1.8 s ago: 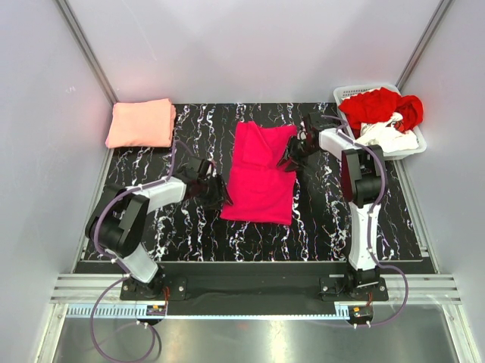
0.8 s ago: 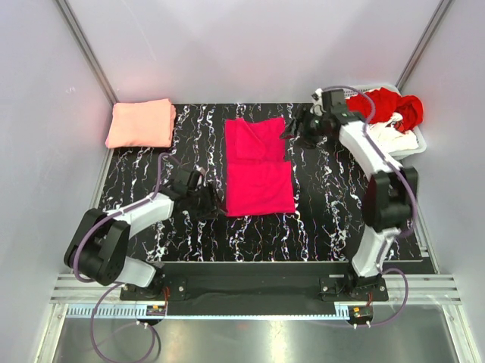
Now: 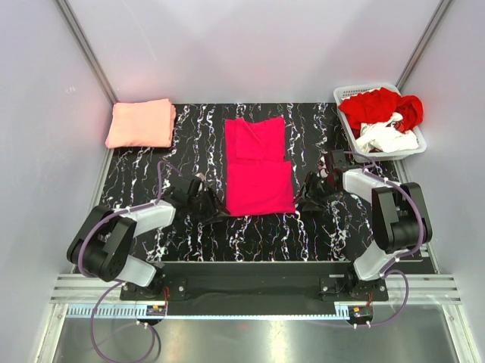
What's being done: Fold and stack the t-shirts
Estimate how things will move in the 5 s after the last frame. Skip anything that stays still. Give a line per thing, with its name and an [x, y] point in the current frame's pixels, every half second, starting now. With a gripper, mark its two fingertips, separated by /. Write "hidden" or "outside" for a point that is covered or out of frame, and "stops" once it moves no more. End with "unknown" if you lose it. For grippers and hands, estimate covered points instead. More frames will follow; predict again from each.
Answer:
magenta t-shirt: [258, 168] [258, 168] [258, 168] [258, 168] [258, 168] [258, 168] [258, 169] [254, 175] [251, 186] stops
robot's left gripper: [222, 219]/[230, 214] [225, 218]/[233, 214] [227, 218]/[234, 214] [228, 218]/[234, 214] [229, 216]/[235, 212] [227, 214]/[234, 210] [229, 212]/[229, 212] [227, 221]/[227, 221] [221, 228]/[221, 228] [213, 199]/[213, 199] [216, 182]/[216, 182]
robot's right gripper: [294, 203]/[302, 209] [292, 210]/[298, 214] [291, 211]/[295, 213] [293, 213]/[293, 213] [293, 213]/[293, 213] [293, 212]/[293, 212] [292, 212]/[292, 212] [295, 212]/[295, 212] [300, 220]/[300, 220] [295, 183]/[295, 183] [291, 169]/[291, 169]

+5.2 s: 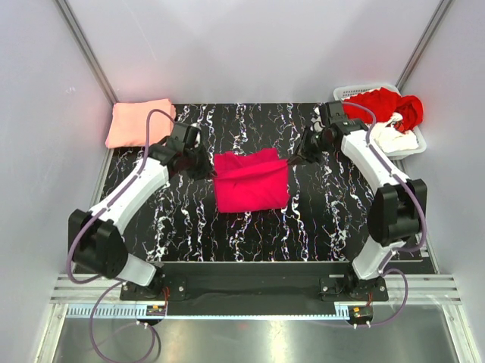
magenta t-shirt: [251, 181] [250, 180] [249, 170] [249, 170] [249, 170] [249, 170] [243, 167] [217, 154] [175, 129] [167, 120] [162, 113]
robot's left gripper: [215, 175]/[215, 175] [215, 166]/[215, 166] [213, 154]/[218, 152] [198, 148]/[214, 139] [205, 163]/[219, 156] [213, 159]/[221, 154] [221, 156]/[221, 156] [199, 132]/[199, 132] [171, 103]/[171, 103] [158, 93]/[158, 93] [150, 84]/[150, 84]
robot's right gripper: [289, 163]/[289, 163] [284, 153]/[284, 153] [276, 136]/[284, 142] [279, 137]/[292, 148] [266, 204]/[280, 210] [265, 204]/[278, 209] stops

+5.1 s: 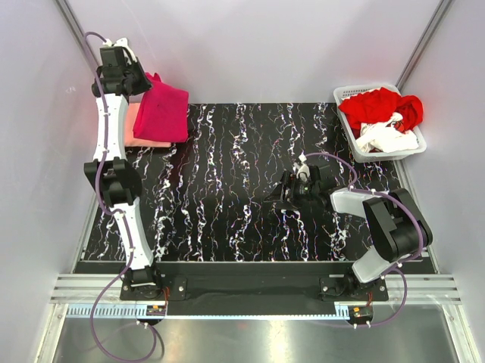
magenta t-shirt: [161, 111] [158, 109] [155, 106] [153, 111] [149, 115] [143, 116] [136, 118] stops
robot's left gripper: [150, 84]/[150, 84] [144, 81]/[144, 81] [139, 78]/[139, 78] [141, 87]/[141, 87] [129, 88]/[130, 88] [117, 84]/[118, 83] [87, 72]/[113, 69] [120, 93]/[144, 94] [162, 84]/[192, 88] [167, 161]/[194, 162] [168, 196]/[194, 196]

